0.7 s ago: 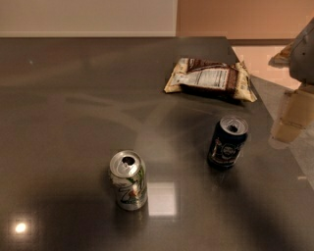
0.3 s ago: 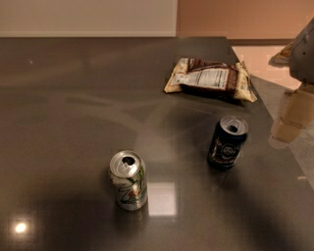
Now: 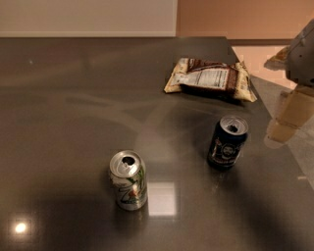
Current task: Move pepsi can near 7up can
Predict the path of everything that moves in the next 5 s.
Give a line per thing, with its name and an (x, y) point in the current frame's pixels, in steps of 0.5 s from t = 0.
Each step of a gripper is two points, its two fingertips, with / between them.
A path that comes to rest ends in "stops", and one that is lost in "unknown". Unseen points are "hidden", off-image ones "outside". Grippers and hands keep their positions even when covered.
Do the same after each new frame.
dark blue pepsi can: (228, 143) (228, 143) (227, 143) (227, 143) (227, 143) (222, 146) (214, 146) (194, 154) (181, 163) (174, 168) (172, 168)
robot gripper: (271, 144)/(265, 65) (262, 150)/(255, 75) (253, 156)/(244, 86) (245, 162)/(234, 97) (237, 168)/(223, 109) (224, 155)/(217, 122) (215, 154)/(208, 121) (194, 164)/(185, 129) (180, 173)/(170, 138) (172, 179)/(162, 143) (171, 179)/(161, 143)

